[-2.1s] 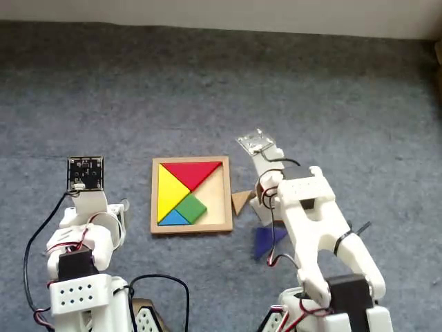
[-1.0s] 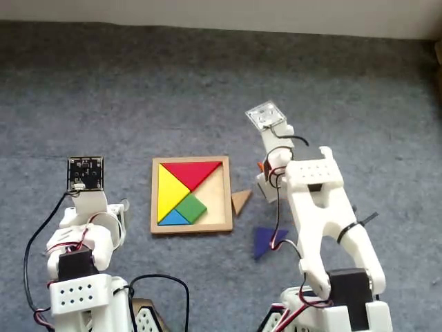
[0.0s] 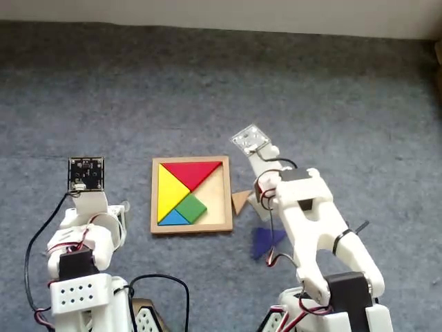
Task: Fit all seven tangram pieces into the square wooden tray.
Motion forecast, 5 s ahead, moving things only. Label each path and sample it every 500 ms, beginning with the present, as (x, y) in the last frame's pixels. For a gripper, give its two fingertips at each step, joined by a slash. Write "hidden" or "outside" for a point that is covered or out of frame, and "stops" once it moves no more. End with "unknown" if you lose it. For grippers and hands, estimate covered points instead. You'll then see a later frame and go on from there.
orange parallelogram: hidden (274, 190) (274, 185) (245, 184) (222, 184) (218, 187) stops
right gripper: (267, 209)/(282, 196) (269, 199)/(282, 187) (268, 192)/(280, 181) (239, 189)/(253, 181) (215, 187)/(230, 181) (210, 190)/(225, 184) (208, 190)/(224, 183) (213, 188)/(231, 180) (231, 181)/(248, 173) (238, 181)/(256, 177) (234, 187)/(252, 188)

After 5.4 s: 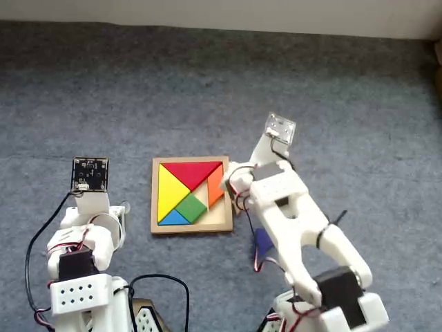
small tan triangle: (240, 200) (245, 207) (249, 214) (249, 219) (249, 219) (248, 220) hidden hidden hidden hidden (205, 194)
right gripper: (231, 192)/(249, 196) (235, 198)/(253, 202) (238, 204)/(257, 207) (237, 214)/(256, 216) (238, 215)/(254, 217) (239, 216)/(253, 219) (219, 207)/(232, 205) (198, 199)/(211, 192) (195, 194)/(208, 188) (195, 194)/(210, 189) (200, 185)/(217, 181)

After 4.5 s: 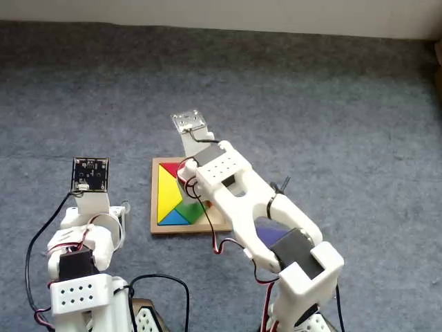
right gripper: (195, 194)/(210, 189) (200, 185)/(217, 181) (205, 188)/(221, 184) (208, 199)/(221, 196) (245, 195)/(259, 194) (256, 207)/(273, 208) (257, 221)/(276, 223) (258, 231)/(279, 234) (254, 237)/(278, 238) (256, 233)/(276, 234) (256, 231)/(274, 233)

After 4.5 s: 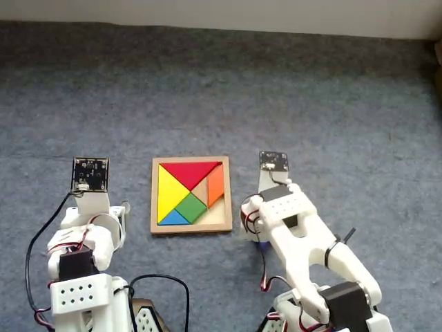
purple triangle: (269, 234) (268, 233) (267, 232) (266, 231) (266, 231) (264, 229) (265, 223) (267, 215) hidden hidden hidden
right gripper: (256, 233)/(276, 234) (256, 231)/(274, 233) (255, 229)/(273, 232) (255, 227)/(272, 231) (255, 227)/(272, 231) (252, 223)/(269, 227) (253, 216)/(270, 220) (255, 207)/(272, 212) (246, 210)/(259, 209) (235, 216)/(241, 208) (224, 222)/(223, 207)

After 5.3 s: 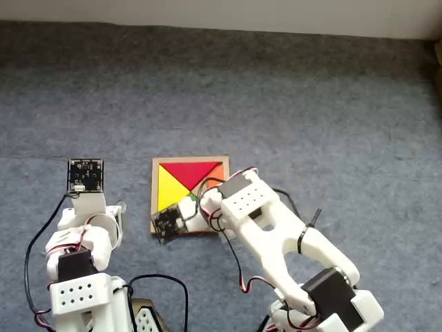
right gripper: (227, 225)/(221, 210) (220, 226)/(212, 212) (221, 228)/(213, 209) (225, 214)/(233, 201) (223, 216)/(229, 211) (221, 219)/(226, 214) (218, 215)/(223, 210) (217, 211)/(222, 207) (217, 209)/(222, 205) (217, 207)/(222, 203) (223, 202)/(228, 198)

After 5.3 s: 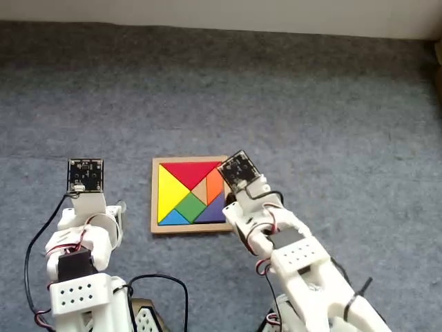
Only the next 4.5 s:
left gripper: (93, 201)/(122, 201) (95, 198)/(127, 200) (98, 195)/(133, 198) (113, 195)/(148, 202) (122, 194)/(157, 201) (122, 194)/(157, 201) (122, 194)/(157, 201) (122, 201)/(157, 210) (123, 214)/(157, 224) (124, 225)/(157, 235)
right gripper: (227, 198)/(232, 194) (229, 185)/(233, 182) (230, 172)/(235, 170) (244, 164)/(249, 162) (278, 178)/(282, 176) (289, 197)/(294, 195) (280, 212)/(285, 210) (274, 223)/(279, 221) (274, 230)/(279, 228) (274, 235)/(280, 234)

